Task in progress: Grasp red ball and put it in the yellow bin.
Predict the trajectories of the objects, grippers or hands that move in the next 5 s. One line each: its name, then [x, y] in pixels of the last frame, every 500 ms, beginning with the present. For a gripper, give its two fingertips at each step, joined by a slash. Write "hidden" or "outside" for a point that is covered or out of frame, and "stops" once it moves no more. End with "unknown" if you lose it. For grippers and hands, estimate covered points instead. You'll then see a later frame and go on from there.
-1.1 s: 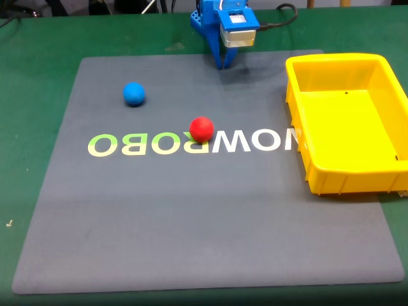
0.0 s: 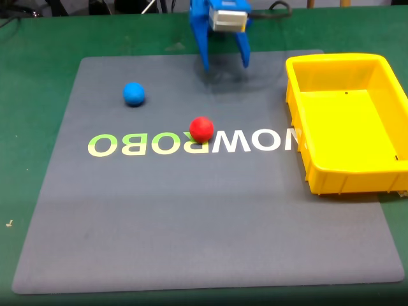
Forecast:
red ball: [201, 129] [201, 129] [200, 130] [194, 131] [191, 124] [254, 84] [343, 36] [362, 47] [343, 117] [344, 134] [343, 134]
blue gripper: [207, 71]/[246, 67] [187, 98]/[233, 96] [181, 127]/[223, 125] [182, 138]/[208, 137] [181, 132]/[202, 131] [243, 95]/[265, 88] [332, 50]/[354, 35] [357, 46]/[379, 29] [346, 46]/[382, 29] [286, 48]/[312, 39] [226, 64]/[233, 64]

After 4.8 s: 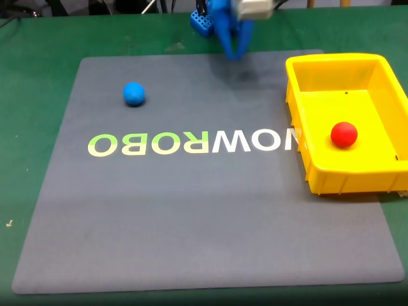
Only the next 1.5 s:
blue gripper: [231, 60]/[239, 59] [218, 71]/[224, 70] [215, 68]/[222, 68] [215, 68]/[221, 68]

